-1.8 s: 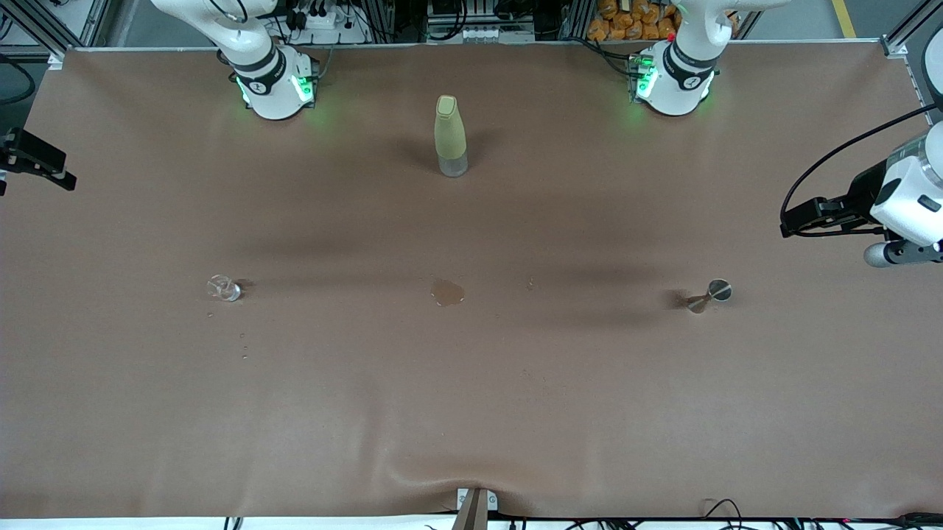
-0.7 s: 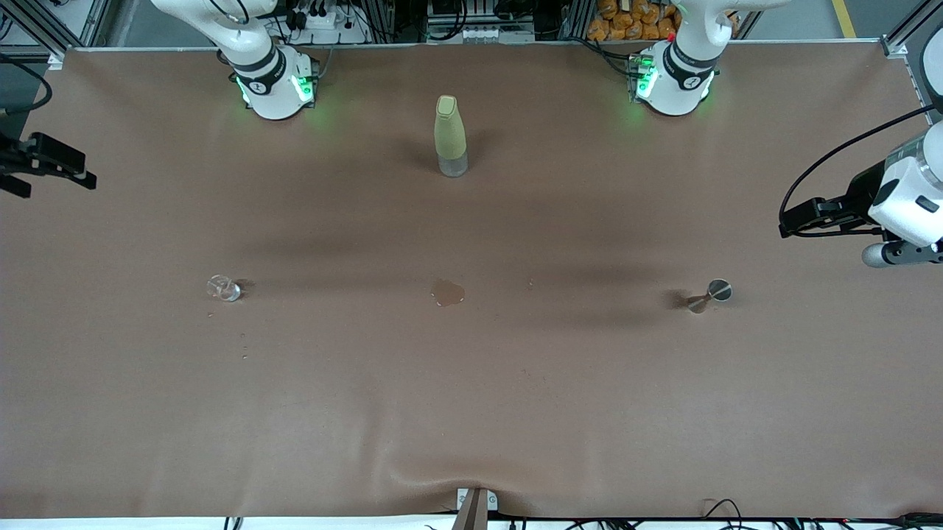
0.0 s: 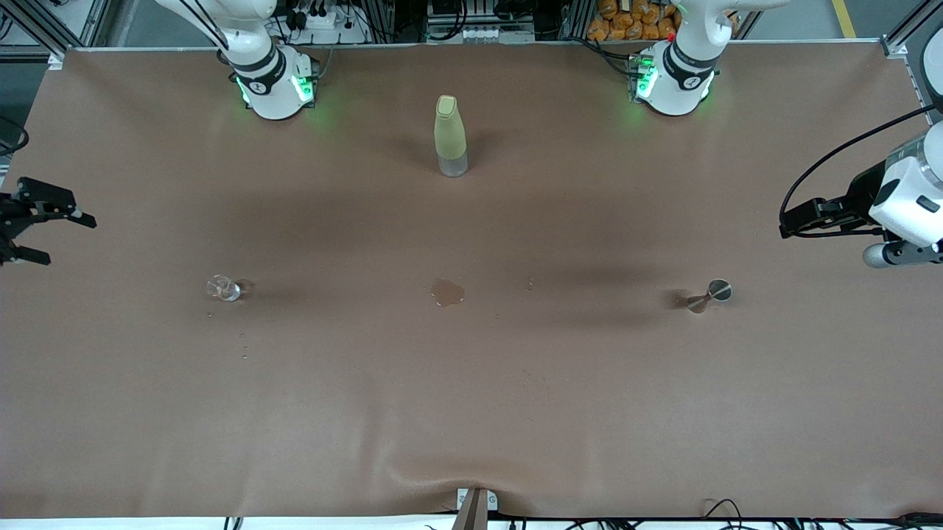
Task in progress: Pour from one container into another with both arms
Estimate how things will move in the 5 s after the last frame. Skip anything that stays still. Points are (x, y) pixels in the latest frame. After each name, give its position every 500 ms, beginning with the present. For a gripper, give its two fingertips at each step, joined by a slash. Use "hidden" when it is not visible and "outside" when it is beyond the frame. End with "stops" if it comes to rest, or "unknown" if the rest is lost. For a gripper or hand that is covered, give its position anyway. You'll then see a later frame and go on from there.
robot's left gripper: (784, 233)/(838, 227) (796, 231)/(853, 232) (796, 233)/(850, 247) (814, 236)/(858, 266) (814, 246)/(844, 284) (797, 258)/(812, 305) (774, 264)/(778, 309) (754, 266)/(754, 308) (730, 266)/(729, 305) (714, 269)/(713, 307) (707, 272)/(707, 310)
robot's right gripper: (51, 258)/(94, 224) (98, 277)/(123, 236) (143, 292)/(157, 251) (183, 303)/(195, 264) (195, 306)/(205, 268) (210, 303)/(217, 266) (216, 305)/(223, 277) (220, 304)/(227, 276) stops

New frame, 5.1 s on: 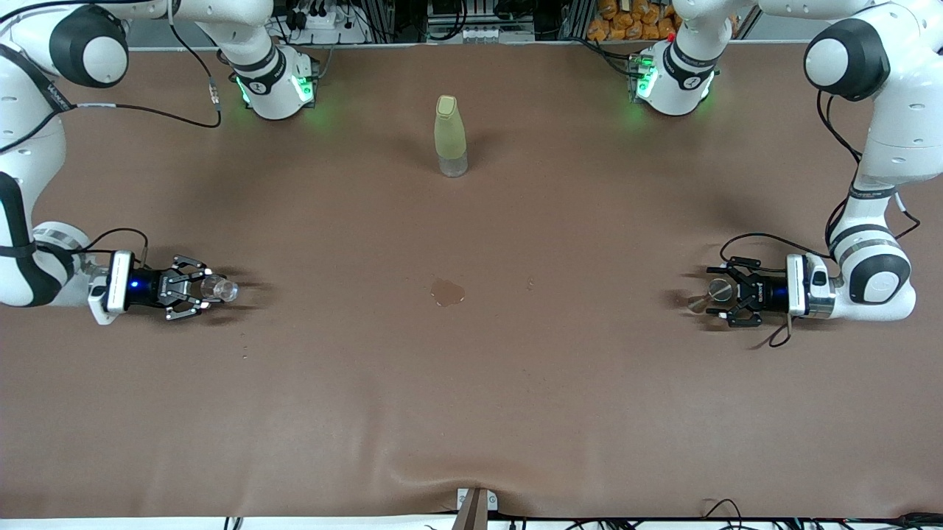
small clear glass: (222, 290) (222, 299) (216, 300) (210, 300) (213, 294) (237, 282) (277, 276) (323, 277) (368, 276) (410, 270) (453, 263)
steel jigger: (710, 296) (710, 296) (709, 293) (706, 293) (680, 295) (625, 300) (572, 303) (528, 302) (491, 300) (475, 294) (459, 288)
robot's left gripper: (707, 272)/(706, 310) (703, 276)/(703, 308) (699, 282)/(699, 301) (697, 288)/(697, 297) (675, 291)/(674, 300) (615, 296)/(613, 305) (571, 305)/(570, 314) (523, 309)/(523, 319) (480, 301)/(479, 310) (456, 290)/(455, 299) (452, 288)/(451, 297)
robot's right gripper: (222, 300)/(224, 279) (226, 310)/(227, 288) (207, 315)/(209, 291) (215, 313)/(216, 287) (212, 308)/(214, 281) (236, 299)/(239, 273) (291, 283)/(292, 258) (343, 290)/(345, 265) (370, 295)/(374, 268) (435, 286)/(441, 260) (463, 273)/(470, 248)

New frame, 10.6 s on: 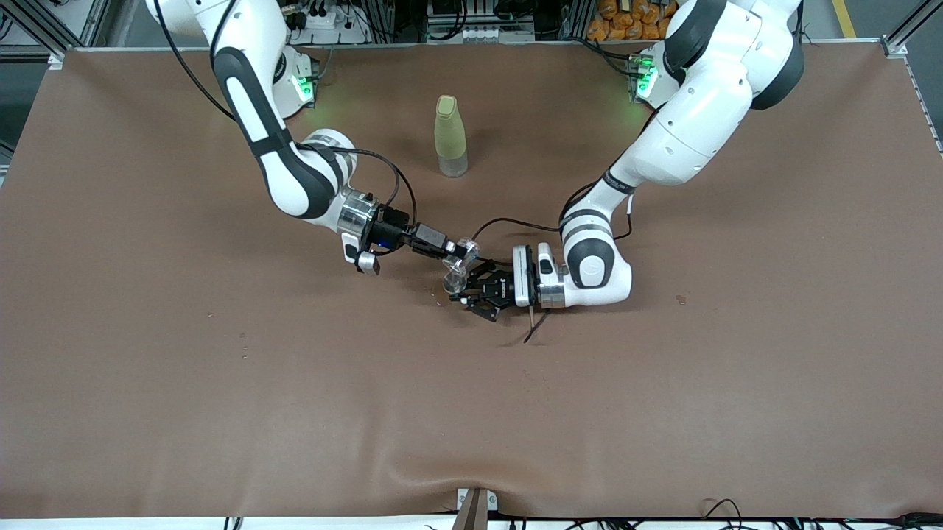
small clear glass: (461, 256) (460, 256) (456, 257) (405, 268) (354, 279) (289, 286) (244, 284) (238, 277) (234, 277) stops
steel jigger: (454, 287) (454, 287) (455, 288) (478, 300) (500, 311) (554, 309) (626, 299) (687, 293) (710, 291) stops
robot's left gripper: (448, 288)/(448, 297) (448, 289)/(448, 298) (448, 289)/(448, 298) (447, 291)/(447, 300) (480, 314)/(481, 323) (538, 308)/(538, 317) (614, 298)/(614, 308) (680, 292)/(681, 302) (702, 290)/(703, 299) stops
robot's right gripper: (466, 259)/(469, 255) (467, 258)/(468, 256) (467, 257)/(468, 257) (460, 263)/(464, 258) (385, 281)/(387, 269) (300, 301)/(302, 281) (236, 291)/(239, 269) (243, 286)/(245, 266) (233, 289)/(236, 269) (229, 288)/(232, 268) (220, 292)/(222, 256)

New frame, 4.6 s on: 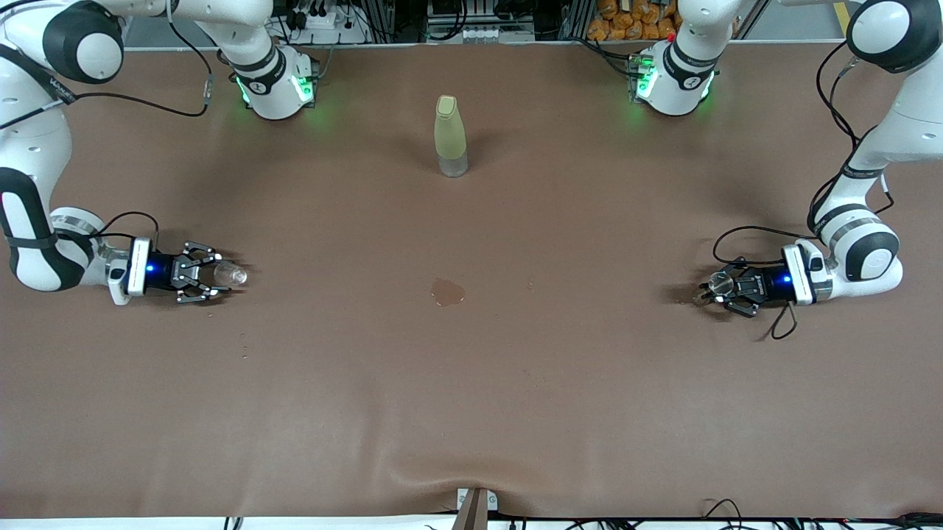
robot's left gripper: (701, 288)/(703, 297) (698, 286)/(700, 295) (698, 279)/(702, 300) (705, 274)/(710, 305) (732, 268)/(739, 306) (804, 259)/(810, 302) (836, 246)/(845, 293) (839, 230)/(854, 279) (824, 229)/(855, 267) (811, 236)/(855, 256) (806, 255)/(858, 252)
robot's right gripper: (229, 288)/(232, 263) (214, 293)/(216, 257) (177, 310)/(172, 270) (155, 296)/(170, 262) (126, 292)/(176, 275) (72, 248)/(128, 236) (18, 215)/(82, 205) (12, 207)/(75, 199) (7, 220)/(72, 212) (26, 221)/(88, 216) (27, 219)/(88, 214)

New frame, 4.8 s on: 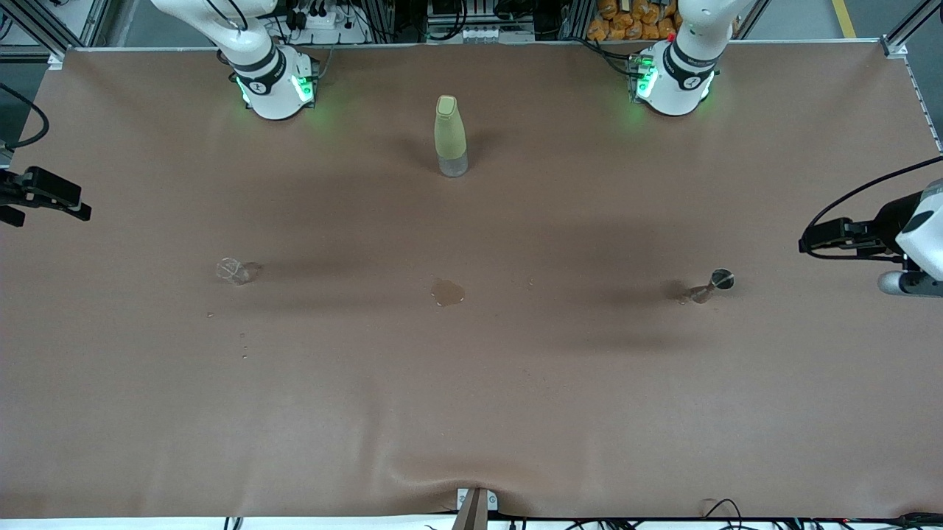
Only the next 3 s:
robot's left gripper: (803, 247)/(856, 251) (810, 267)/(860, 258) (816, 276)/(864, 265) (796, 287)/(843, 273) (788, 288)/(836, 273) (786, 276)/(834, 266) (792, 268)/(843, 263)
robot's right gripper: (25, 220)/(87, 215) (25, 215)/(87, 210) (23, 212)/(85, 206) (11, 202)/(75, 194) (21, 198)/(82, 193) stops

